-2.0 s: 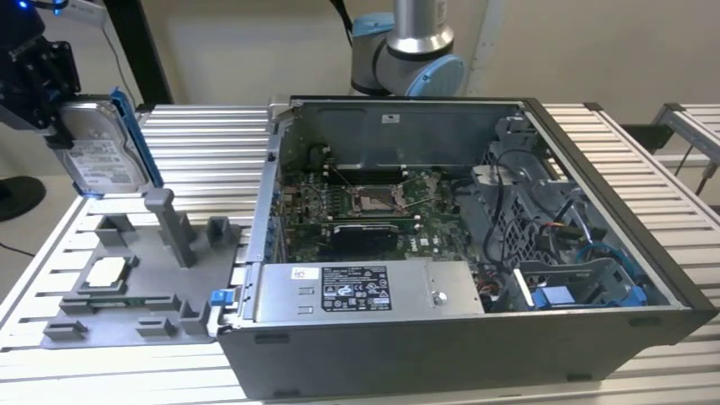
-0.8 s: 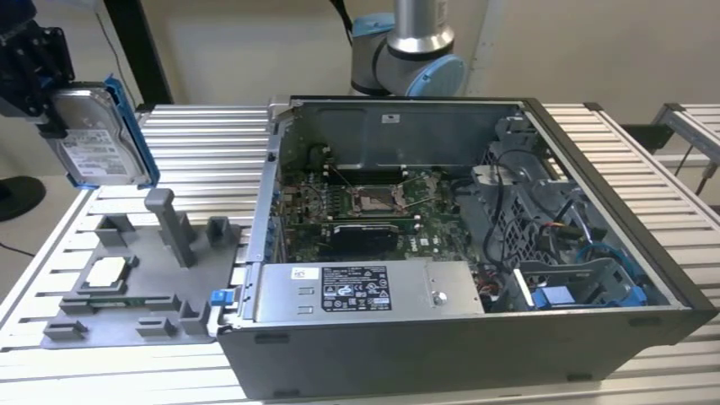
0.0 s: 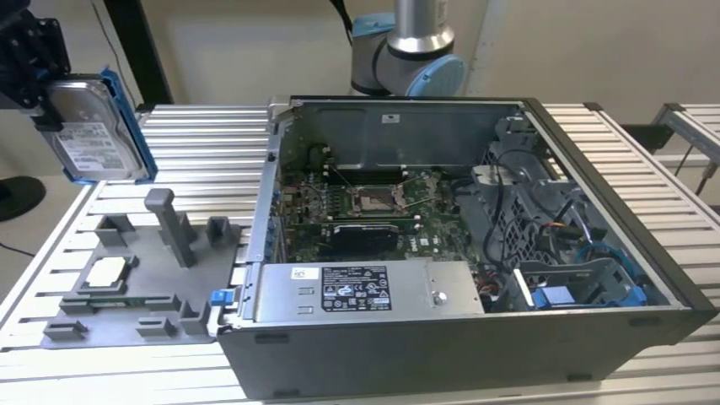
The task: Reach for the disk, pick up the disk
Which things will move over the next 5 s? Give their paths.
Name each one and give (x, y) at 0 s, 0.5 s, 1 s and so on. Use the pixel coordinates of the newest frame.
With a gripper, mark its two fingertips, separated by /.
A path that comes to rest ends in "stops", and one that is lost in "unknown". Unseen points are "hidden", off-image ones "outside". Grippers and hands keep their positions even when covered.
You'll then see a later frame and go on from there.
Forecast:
hard disk in blue caddy: (96, 127) (93, 123) (91, 118) (88, 114) (85, 109) (82, 103) (78, 95) (73, 84) (67, 74) (63, 64) (60, 60)
black two-finger gripper: (50, 129)/(57, 121) (47, 125)/(55, 117) (45, 121)/(53, 113) (41, 115)/(49, 107) (37, 110)/(46, 102) (33, 104)/(42, 96) (28, 96)/(37, 88) (21, 85)/(30, 77) (13, 74)/(22, 66) (7, 63)/(16, 56) (4, 58)/(13, 51)

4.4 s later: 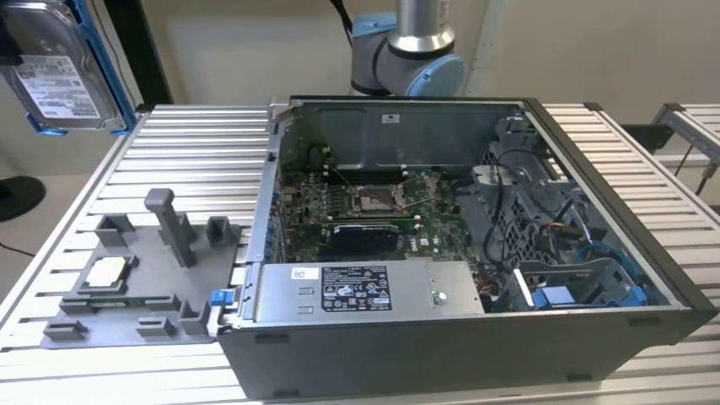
hard disk in blue caddy: (63, 65) (61, 61) (58, 56) (56, 53) (56, 53) (56, 53) (56, 53) (64, 53) (72, 53) (84, 53) (96, 53)
black two-finger gripper: (8, 64)/(17, 57) (5, 59)/(14, 52) (2, 54)/(11, 47) (0, 49)/(9, 43) (0, 49)/(9, 43) (0, 49)/(9, 43) (0, 49)/(9, 43) (8, 49)/(17, 43) (17, 49)/(26, 43) (30, 49)/(39, 43) (43, 49)/(52, 43)

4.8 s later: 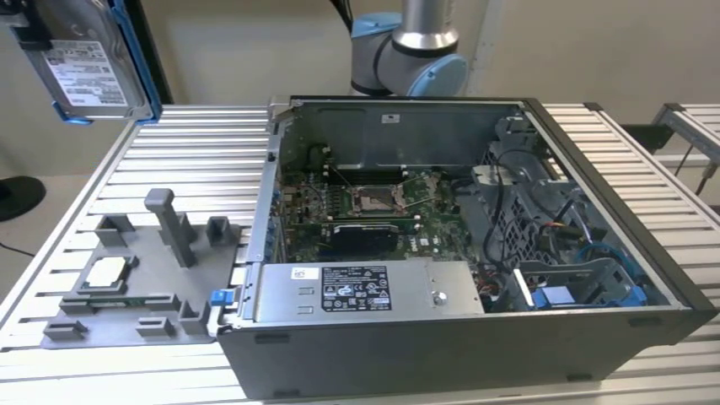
hard disk in blue caddy: (91, 53) (104, 53) (118, 53) (131, 53) (145, 53) (160, 53) (176, 53) (191, 53) (206, 53) (222, 53) (237, 53)
black two-finger gripper: (37, 49)/(46, 43) (52, 49)/(60, 43) (66, 49)/(75, 43) (81, 49)/(89, 43) (97, 49)/(105, 43) (112, 49)/(119, 43) (130, 49)/(137, 43) (147, 49)/(154, 43) (164, 49)/(170, 43) (180, 49)/(186, 43) (196, 49)/(201, 43)

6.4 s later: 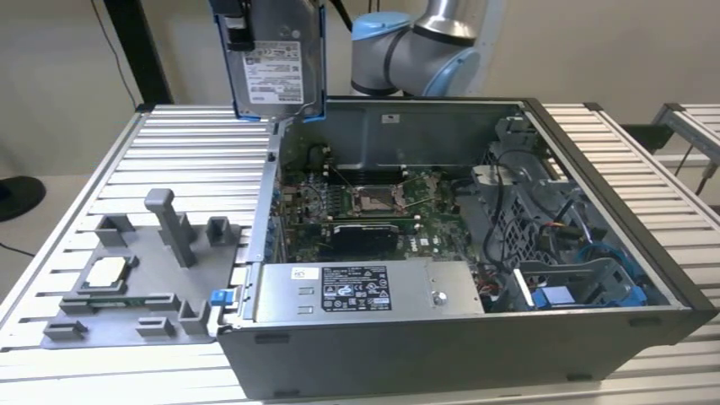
hard disk in blue caddy: (277, 53) (288, 53) (299, 53) (310, 53) (321, 53) (333, 53) (345, 53) (357, 53) (370, 53) (381, 53) (391, 53)
black two-finger gripper: (241, 49)/(244, 43) (253, 49)/(256, 43) (264, 49)/(267, 43) (276, 49)/(279, 43) (288, 49)/(290, 43) (301, 49)/(303, 43) (314, 49)/(316, 43) (327, 49)/(329, 43) (340, 49)/(341, 43) (352, 49)/(353, 43) (363, 49)/(364, 43)

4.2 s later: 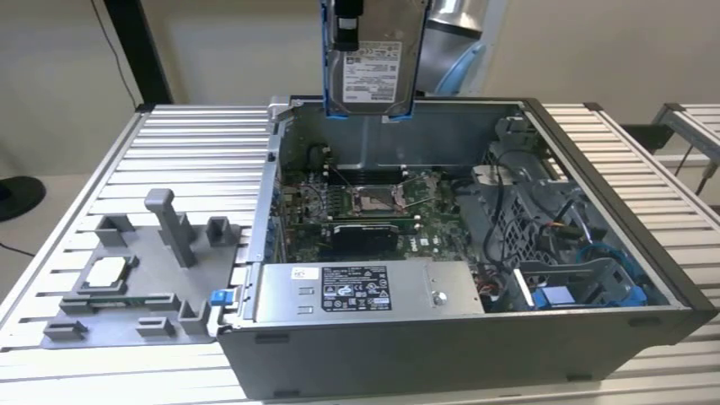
hard disk in blue caddy: (375, 53) (385, 53) (395, 53) (406, 53) (416, 53) (426, 53) (435, 53) (444, 53) (452, 53) (461, 53) (470, 53)
black two-finger gripper: (345, 49)/(347, 43) (356, 49)/(357, 43) (367, 49)/(368, 43) (378, 49)/(378, 43) (389, 49)/(389, 43) (400, 49)/(399, 43) (409, 49)/(408, 43) (419, 49)/(418, 43) (427, 49)/(426, 43) (437, 49)/(435, 43) (447, 49)/(444, 43)

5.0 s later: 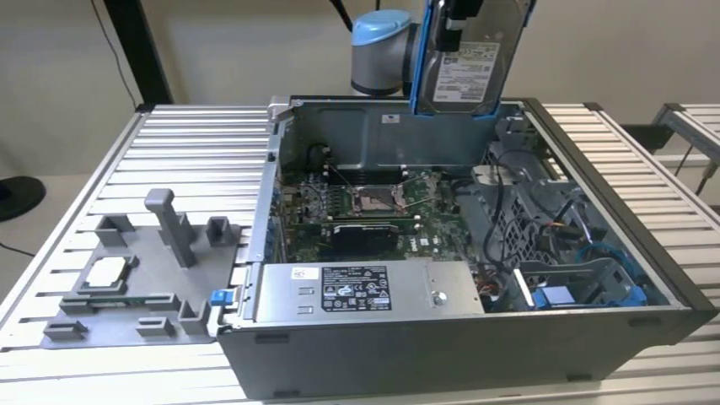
hard disk in blue caddy: (470, 53) (479, 53) (487, 53) (495, 53) (503, 53) (508, 53) (516, 53) (521, 53) stops
black two-finger gripper: (447, 49)/(444, 43) (456, 49)/(454, 43) (465, 50)/(462, 43) (473, 50)/(470, 43) (481, 51)/(478, 44) (488, 51)/(485, 44) (496, 51)/(493, 44) (501, 51)/(498, 44) (505, 51)/(501, 44) stops

